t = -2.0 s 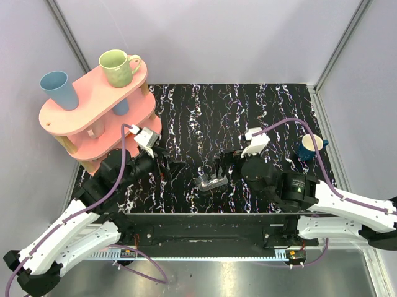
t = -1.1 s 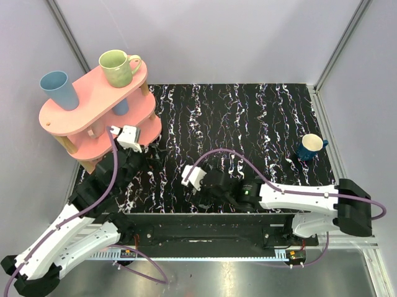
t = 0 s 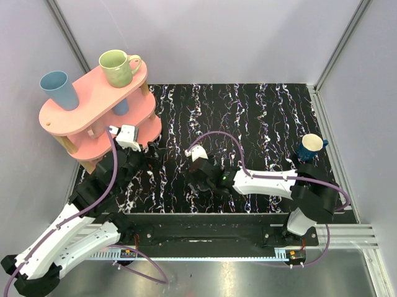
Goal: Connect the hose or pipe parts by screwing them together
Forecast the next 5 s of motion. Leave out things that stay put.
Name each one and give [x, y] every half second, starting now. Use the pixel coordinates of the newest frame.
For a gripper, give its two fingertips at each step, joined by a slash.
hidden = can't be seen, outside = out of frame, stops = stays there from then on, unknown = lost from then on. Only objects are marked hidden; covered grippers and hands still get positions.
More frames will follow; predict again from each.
dark gray threaded coupling: hidden hidden [258, 184] [258, 184] [258, 184] [253, 183] [230, 157] [187, 155] [184, 171] stops
left gripper: [165, 150]/[157, 170] [166, 149]/[159, 168] [166, 150]/[159, 168] [167, 150]/[160, 168] [169, 150]/[164, 168] [170, 153]/[164, 170] [161, 152]/[159, 170] [140, 152]/[143, 168] [143, 152]/[146, 168] [152, 154]/[152, 171] [169, 162]/[166, 174]
right gripper: [188, 181]/[197, 192] [192, 173]/[198, 186] [233, 173]/[246, 181] [244, 178]/[259, 187] [244, 183]/[260, 187] [245, 183]/[258, 185] [224, 157]/[236, 159] [182, 156]/[192, 156] [176, 175]/[189, 173] [184, 183]/[196, 181] [200, 181]/[210, 187]

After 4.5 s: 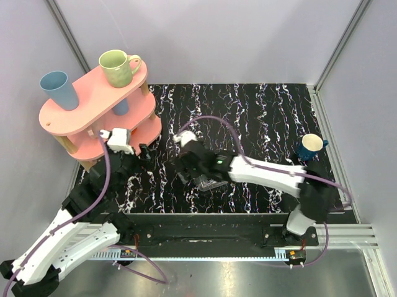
clear plastic elbow pipe: [212, 181] [211, 181] [211, 181] [210, 180] [207, 178] [208, 175] [209, 174] [209, 176] [209, 178] [213, 178] [231, 183]
left gripper: [151, 153]/[151, 171] [169, 162]/[166, 174] [187, 170]/[181, 176] [202, 177]/[194, 179] [207, 170]/[203, 174] [207, 166]/[205, 171] [207, 166]/[205, 171] [205, 169]/[203, 174] [203, 171]/[201, 176] [204, 167]/[202, 174] [190, 165]/[180, 164]
right gripper: [184, 183]/[196, 181] [199, 181]/[210, 186] [215, 179]/[223, 192] [228, 177]/[235, 197] [223, 173]/[222, 191] [218, 163]/[206, 189] [213, 162]/[203, 188] [210, 161]/[201, 186] [208, 164]/[201, 185] [214, 165]/[206, 182] [239, 169]/[227, 185]

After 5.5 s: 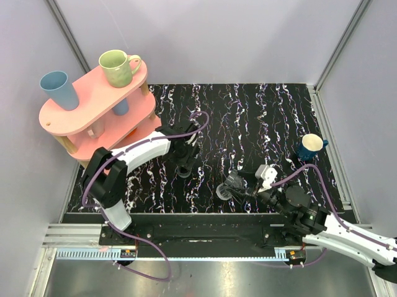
clear plastic elbow pipe: [230, 185] [230, 185] [230, 185] [229, 185] [221, 185] [212, 183] [211, 183] [209, 181] [207, 181] [206, 183] [205, 185]
dark gray threaded coupling: [184, 171] [184, 171] [184, 171] [189, 170] [199, 171] [199, 181] [197, 180] [196, 178] [197, 178] [199, 177] [201, 178]
left gripper: [189, 170]/[179, 168] [190, 171]/[178, 169] [189, 171]/[179, 170] [195, 169]/[185, 169] [200, 169]/[198, 175] [196, 180]/[195, 185] [195, 179]/[193, 184] [194, 176]/[193, 181] [195, 177]/[194, 182] [197, 176]/[196, 181] [199, 178]/[198, 183]
right gripper: [238, 171]/[226, 187] [238, 171]/[226, 187] [238, 171]/[226, 187] [235, 172]/[223, 187] [222, 173]/[214, 189] [210, 171]/[204, 192] [208, 171]/[202, 194] [206, 168]/[201, 191] [205, 168]/[200, 190] [207, 169]/[201, 190] [208, 170]/[202, 191]

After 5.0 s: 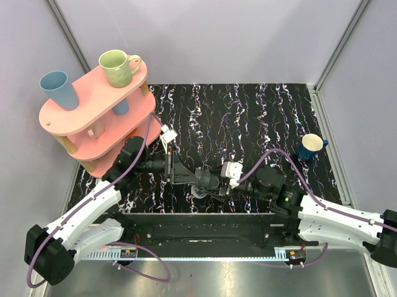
clear plastic elbow pipe: [205, 185] [205, 188] [205, 192] [205, 195] [206, 197] [208, 185] [208, 177] [209, 173] [212, 173] [221, 170] [223, 171]
dark gray threaded coupling: [201, 178] [200, 181] [199, 184] [198, 186] [197, 186] [196, 178] [193, 169] [192, 164] [195, 165] [203, 166] [206, 167]
left gripper: [199, 178]/[198, 183] [198, 179]/[195, 187] [197, 180]/[194, 192] [196, 179]/[194, 195] [195, 177]/[194, 196] [194, 170]/[195, 187] [190, 162]/[194, 177] [185, 156]/[193, 175] [181, 153]/[192, 176] [181, 155]/[191, 168] [187, 158]/[195, 166]
right gripper: [208, 170]/[202, 191] [208, 174]/[202, 194] [207, 176]/[202, 197] [207, 178]/[202, 197] [207, 179]/[202, 197] [204, 170]/[201, 186] [201, 162]/[198, 174] [200, 158]/[196, 170] [203, 158]/[199, 172] [213, 158]/[206, 176] [217, 159]/[209, 179]

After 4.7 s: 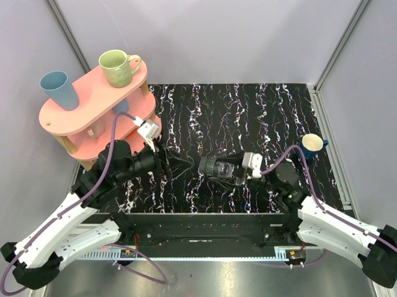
clear plastic elbow pipe: [224, 170] [222, 171] [221, 173] [220, 175] [215, 176] [210, 177] [218, 172] [225, 166] [226, 164] [221, 167] [216, 169]
left gripper: [183, 156]/[193, 165] [190, 159]/[196, 167] [198, 163]/[200, 170] [204, 166]/[203, 172] [199, 167]/[201, 175] [194, 168]/[199, 179] [184, 158]/[191, 177] [191, 156]/[197, 167] [201, 156]/[203, 164] [204, 156]/[203, 165] [205, 160]/[203, 167]

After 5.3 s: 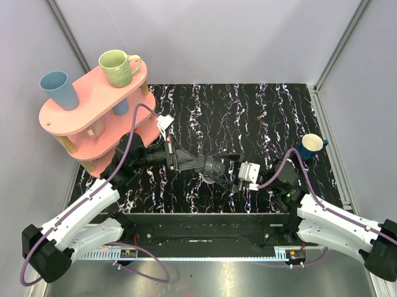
clear plastic elbow pipe: [213, 171] [208, 179] [213, 176] [221, 172] [213, 179] [211, 180] [210, 178] [201, 179] [198, 182] [209, 181] [212, 178]
dark gray threaded coupling: [204, 164] [203, 166] [208, 164] [210, 168] [201, 176] [199, 177] [197, 175] [195, 171] [196, 172] [200, 172] [200, 174]
left gripper: [202, 161]/[201, 166] [197, 166]/[200, 175] [192, 161]/[197, 180] [193, 162]/[196, 169] [200, 165]/[194, 174] [201, 168]/[195, 177] [195, 168]/[193, 173] [191, 169]/[190, 173] [190, 172]/[188, 178] [193, 172]/[193, 180] [190, 165]/[191, 169]
right gripper: [213, 155]/[207, 177] [213, 161]/[204, 178] [219, 160]/[208, 174] [222, 160]/[213, 179] [211, 166]/[206, 186] [207, 166]/[204, 187] [207, 165]/[202, 186] [206, 164]/[201, 185] [206, 165]/[196, 184] [211, 164]/[204, 184] [209, 165]/[204, 186]

